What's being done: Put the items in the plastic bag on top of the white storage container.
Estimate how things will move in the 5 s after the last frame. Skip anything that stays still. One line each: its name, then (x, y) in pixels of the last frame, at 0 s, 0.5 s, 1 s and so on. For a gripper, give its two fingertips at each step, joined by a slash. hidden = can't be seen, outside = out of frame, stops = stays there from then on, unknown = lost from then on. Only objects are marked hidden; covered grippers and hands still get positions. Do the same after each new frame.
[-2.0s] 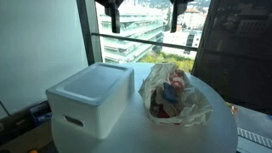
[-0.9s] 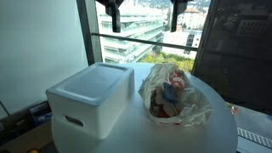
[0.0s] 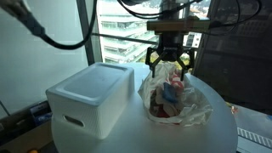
blue sponge: (170, 93) (170, 93) (170, 93) (170, 94) (170, 91) (168, 76) (165, 38) hidden hidden hidden hidden
beige cloth: (168, 100) (168, 100) (168, 100) (168, 102) (168, 101) (165, 95) (158, 74) (146, 57) (127, 44) (109, 31) (113, 46)
plush strawberry: (159, 108) (159, 108) (159, 108) (158, 108) (158, 107) (156, 106) (155, 105) (155, 104) stops
gripper: (182, 81)/(156, 78) (177, 90)/(157, 85) (178, 97)/(160, 92) (174, 101)/(161, 97) (173, 97)/(167, 95) (170, 89)/(165, 87) (171, 51)/(165, 49) (150, 2)/(144, 3) outside outside (115, 24)/(111, 25)

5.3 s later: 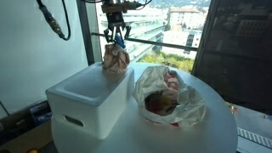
blue sponge: (119, 42) (118, 54) (113, 60) (101, 68) (91, 75) stops
beige cloth: (116, 58) (116, 66) (115, 69) stops
plush strawberry: (154, 103) (154, 103) (154, 103) (154, 103) (154, 103) (154, 103) (154, 103) (154, 103) (155, 105) (159, 96) (152, 65)
gripper: (124, 47)/(120, 48) (121, 59)/(118, 59) (117, 64)/(110, 65) (115, 53)/(100, 55) (135, 46)/(117, 47) (163, 71)/(144, 71) (164, 92)/(146, 90) (165, 103)/(149, 99) (164, 110)/(154, 106) (161, 103)/(158, 102) (167, 65)/(163, 65)

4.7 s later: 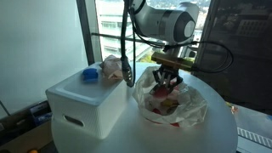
plush strawberry: (161, 91) (148, 52) (119, 32) (103, 52) (102, 62) stops
gripper: (164, 94)/(161, 93) (161, 50)/(157, 50) (120, 29)/(117, 30) (110, 56)/(106, 57) (110, 46)/(96, 46) (140, 25)/(119, 24) (163, 65)/(143, 62) (170, 99)/(151, 92) (174, 103)/(157, 98) (176, 102)/(160, 99) (173, 102)/(163, 100)

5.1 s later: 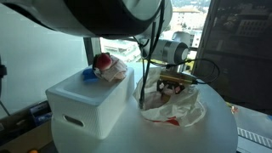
blue sponge: (90, 75) (90, 75) (90, 75) (90, 75) (88, 76) (74, 81) stops
beige cloth: (113, 69) (113, 69) (113, 69) (113, 69) (114, 69) (119, 70) stops
plush strawberry: (102, 62) (102, 62) (102, 62) (102, 62) (102, 63) (101, 71) stops
small yellow block: (166, 99) (167, 83) (151, 58) (118, 36) (104, 47) hidden hidden hidden hidden hidden hidden
gripper: (173, 101)/(163, 99) (175, 89)/(163, 86) (163, 57)/(150, 57) (122, 32)/(110, 34) (111, 52)/(101, 55) (109, 69)/(101, 71) (106, 51)/(90, 53) (131, 31)/(113, 32) (158, 57)/(139, 56) (168, 78)/(149, 73) (167, 79)/(148, 74)

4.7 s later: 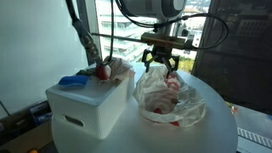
small metal flashlight with black strap: (175, 101) (175, 101) (175, 101) (175, 101) hidden hidden hidden hidden hidden (168, 102) (151, 98)
gripper: (167, 78)/(148, 73) (164, 88)/(147, 81) (168, 100)/(156, 89) (172, 104)/(163, 92) (170, 106)/(165, 94) (171, 107)/(167, 95) (177, 110)/(174, 98) (178, 108)/(177, 104) (174, 108)/(173, 105) (168, 105)/(165, 101) (153, 104)/(147, 99)

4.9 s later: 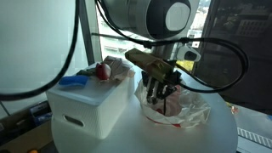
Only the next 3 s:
small metal flashlight with black strap: (155, 100) (129, 88) (114, 80) (113, 81) stops
gripper: (155, 104)/(150, 99) (134, 93)/(127, 90) (111, 71)/(104, 72) (118, 87)/(111, 87) (122, 89)/(110, 89) (131, 92)/(109, 91) (164, 86)/(140, 85)

